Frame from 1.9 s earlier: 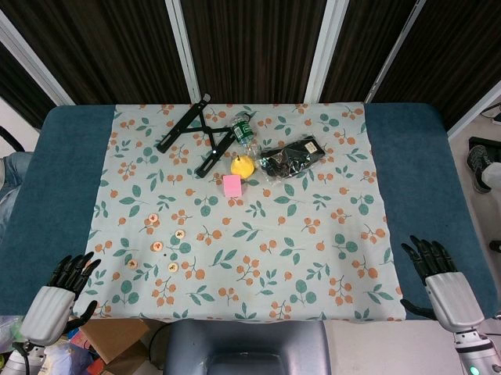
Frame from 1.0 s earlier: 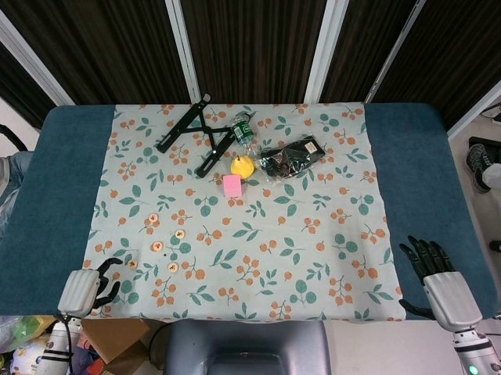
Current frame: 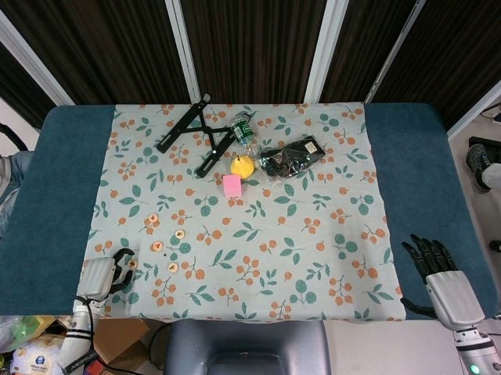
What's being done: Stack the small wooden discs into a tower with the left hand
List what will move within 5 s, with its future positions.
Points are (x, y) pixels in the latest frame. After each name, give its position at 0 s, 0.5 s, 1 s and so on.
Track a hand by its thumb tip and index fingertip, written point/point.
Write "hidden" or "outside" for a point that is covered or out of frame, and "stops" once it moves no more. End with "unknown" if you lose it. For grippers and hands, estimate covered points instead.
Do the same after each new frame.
small wooden disc: (132, 264) (132, 264) (132, 264) (131, 265) (146, 251) (155, 245) stops
left hand: (131, 271)/(134, 254) (133, 271)/(136, 257) (134, 270)/(136, 259) (133, 270)/(135, 259) (148, 257)/(149, 246) (156, 251)/(158, 240) (157, 252)/(160, 240) (159, 255)/(162, 241) (167, 274)/(172, 256) (172, 277)/(176, 259) (172, 275)/(176, 260)

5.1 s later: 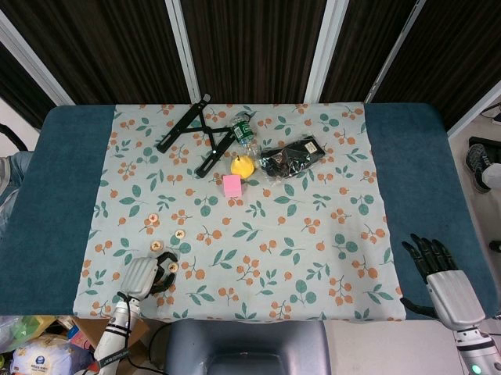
small wooden disc: (173, 267) (173, 267) (170, 262) (163, 247) (157, 245) (155, 245) (156, 245) hidden hidden hidden hidden
left hand: (172, 274)/(176, 260) (173, 273)/(176, 261) (170, 268)/(173, 257) (164, 253)/(166, 242) (158, 250)/(160, 239) (156, 250)/(158, 238) (160, 250)/(163, 234) (173, 245)/(176, 228) (178, 239)/(182, 224) (179, 241)/(182, 227) (180, 241)/(182, 230)

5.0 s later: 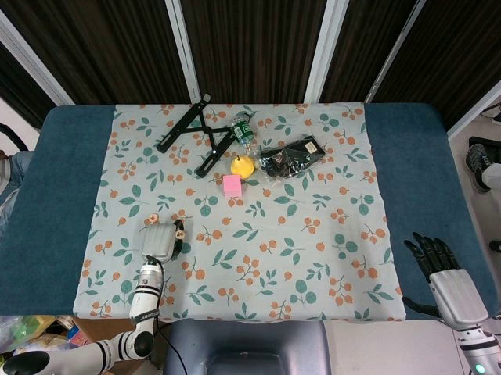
small wooden disc: (180, 234) (181, 233) (157, 237) (153, 243) stops
left hand: (180, 241)/(182, 230) (182, 239)/(183, 228) (158, 243)/(160, 231) (154, 248)/(156, 236) (156, 249)/(157, 237) (156, 249)/(158, 236) (157, 243)/(159, 227) (153, 225)/(153, 211) (155, 222)/(156, 207) (157, 223)/(157, 210) (155, 223)/(155, 212)

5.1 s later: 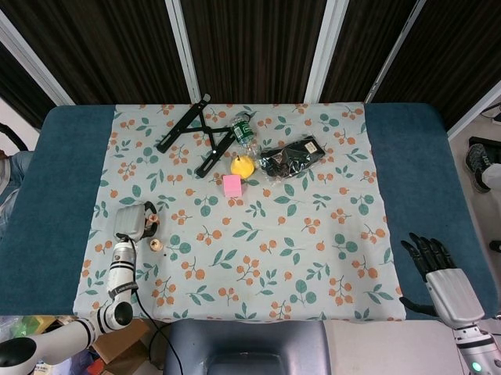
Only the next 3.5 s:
small wooden disc: (153, 218) (153, 219) (155, 220) (160, 240) (156, 243) stops
left hand: (155, 223)/(155, 213) (155, 223)/(154, 214) (158, 226)/(157, 215) (161, 246)/(163, 235) (157, 248)/(159, 237) (154, 248)/(156, 236) (148, 255)/(150, 237) (115, 294)/(116, 255)

